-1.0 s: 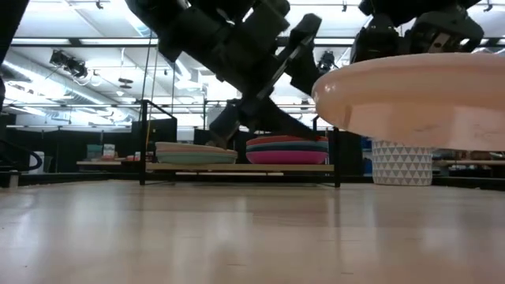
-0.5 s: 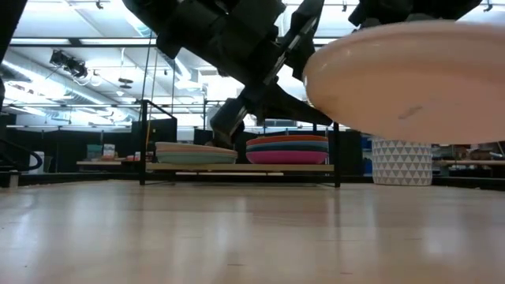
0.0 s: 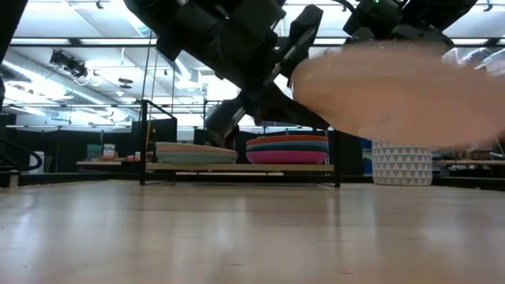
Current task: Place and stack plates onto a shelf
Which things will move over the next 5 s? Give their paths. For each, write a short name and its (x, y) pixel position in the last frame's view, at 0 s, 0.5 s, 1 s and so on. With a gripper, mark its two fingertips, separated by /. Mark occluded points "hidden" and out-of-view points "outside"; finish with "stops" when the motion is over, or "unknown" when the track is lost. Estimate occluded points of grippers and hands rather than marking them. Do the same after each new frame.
peach plate: (403, 95) (383, 98) (305, 89) (228, 112) (207, 128) (200, 140) (197, 145) stops
robot's left gripper: (341, 106)/(329, 123) (330, 117)/(323, 126) (268, 88)/(265, 93) (213, 110)/(212, 114) (200, 125)/(200, 129) (203, 123)/(200, 131) (215, 123)/(218, 128) (235, 141)/(238, 147) (244, 128)/(246, 130) (265, 113)/(267, 115) (251, 121)/(251, 123)
robot's right gripper: (360, 130)/(359, 132) (360, 120)/(358, 124) (367, 76)/(365, 80) (376, 82)/(374, 86) (376, 90)/(373, 93) (375, 92)/(372, 95) (378, 90)/(375, 93) (378, 89)/(374, 92) (379, 96)/(376, 99) (384, 130)/(382, 130) (373, 142)/(372, 142)

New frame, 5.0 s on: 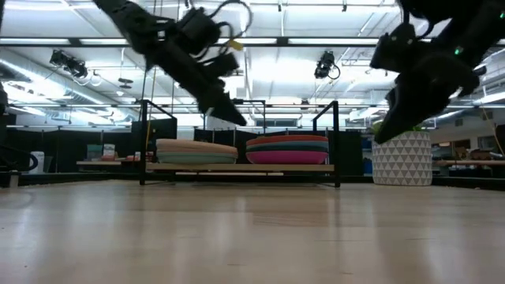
robot's left gripper: (251, 121)/(251, 123) (217, 93)/(217, 93) (183, 80)/(183, 79) (159, 75)/(157, 74) (143, 55)/(141, 53) (139, 60)/(137, 57) (136, 52)/(136, 52) stops
robot's right gripper: (373, 142)/(372, 142) (366, 83)/(364, 86) (363, 64)/(362, 66) (372, 58)/(372, 59) (380, 67)/(379, 69) (390, 66)/(390, 68) (382, 79)/(382, 81) stops

